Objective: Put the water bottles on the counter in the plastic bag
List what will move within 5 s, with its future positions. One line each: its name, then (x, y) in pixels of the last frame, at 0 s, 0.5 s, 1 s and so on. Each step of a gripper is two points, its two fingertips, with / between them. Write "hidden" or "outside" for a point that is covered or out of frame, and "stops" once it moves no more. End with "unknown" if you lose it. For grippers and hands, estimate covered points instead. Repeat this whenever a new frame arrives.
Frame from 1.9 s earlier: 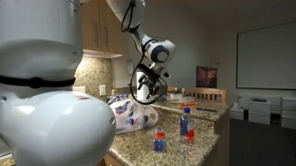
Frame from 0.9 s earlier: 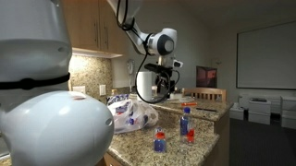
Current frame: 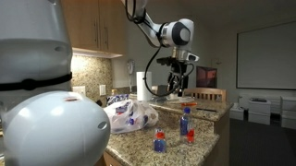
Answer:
gripper: (179, 96)/(171, 92) (186, 110)/(178, 104) (187, 115)/(181, 111) (187, 116)/(183, 113) (191, 113)/(183, 108) (190, 116)/(185, 112) (187, 111)/(185, 110) (179, 101)/(179, 101) (181, 103)/(177, 100) (186, 106)/(177, 102) (187, 111)/(179, 107)

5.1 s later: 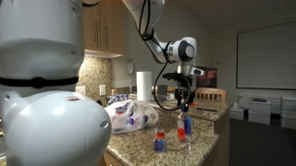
Fiji water bottle: (185, 127) (186, 127) (186, 127) (186, 127) (183, 122) (178, 115) (173, 109) (170, 106) (166, 104) (160, 103) (143, 107)
gripper: (186, 111)/(179, 108) (185, 112)/(182, 111) (188, 112)/(180, 109) (188, 113)/(181, 109) (187, 113)/(183, 111) (185, 110)/(182, 109) (175, 96)/(171, 95) (172, 93)/(169, 93) (173, 94)/(169, 94) (163, 92)/(160, 90) (149, 98)/(146, 96)

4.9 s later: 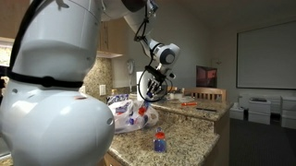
Fiji water bottle: (144, 107) (133, 106) (127, 112) (128, 113) stops
gripper: (151, 98)/(148, 95) (141, 103)/(139, 99) (139, 110)/(138, 106) (137, 111)/(136, 107) (138, 110)/(137, 103) (141, 109)/(138, 100) (156, 106)/(151, 97) (166, 102)/(157, 96) (176, 103)/(165, 102) (183, 107)/(169, 111) (173, 106)/(160, 109)

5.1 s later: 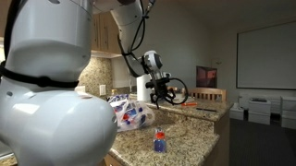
Fiji water bottle: (160, 140) (160, 140) (160, 140) (160, 140) (160, 140) (160, 140) (160, 140) (160, 140) (162, 128) (164, 112) (151, 92)
gripper: (173, 105)/(159, 109) (169, 111)/(155, 114) (167, 116)/(153, 118) (168, 122)/(154, 124) (168, 125)/(155, 127) (168, 127)/(154, 129) (167, 129)/(155, 131) (163, 131)/(158, 132) (166, 128)/(161, 129) (170, 103)/(165, 103) (161, 84)/(157, 83)

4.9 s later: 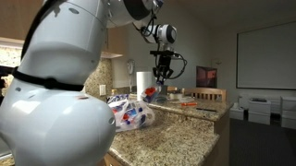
Fiji water bottle: (129, 114) (129, 114) (129, 114) (129, 114) (129, 114) (129, 115) (128, 116) (128, 116) (127, 117) (125, 118) (125, 119)
Fiji water bottle: (151, 93) (147, 91) (150, 90) (155, 93) (154, 87) (145, 93) (137, 100) (128, 106) (120, 110) (116, 111) (117, 111)
gripper: (163, 85)/(158, 84) (158, 82)/(155, 81) (162, 81)/(159, 80) (166, 87)/(163, 84) (165, 79)/(163, 77) (162, 90)/(160, 87) (155, 102)/(154, 98) (136, 103)/(135, 99) (126, 109)/(125, 105) (119, 108)/(119, 104) (124, 109)/(123, 99)

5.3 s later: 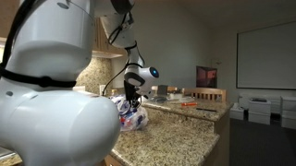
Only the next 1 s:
gripper: (131, 106)/(129, 96) (144, 104)/(139, 95) (149, 94)/(139, 90)

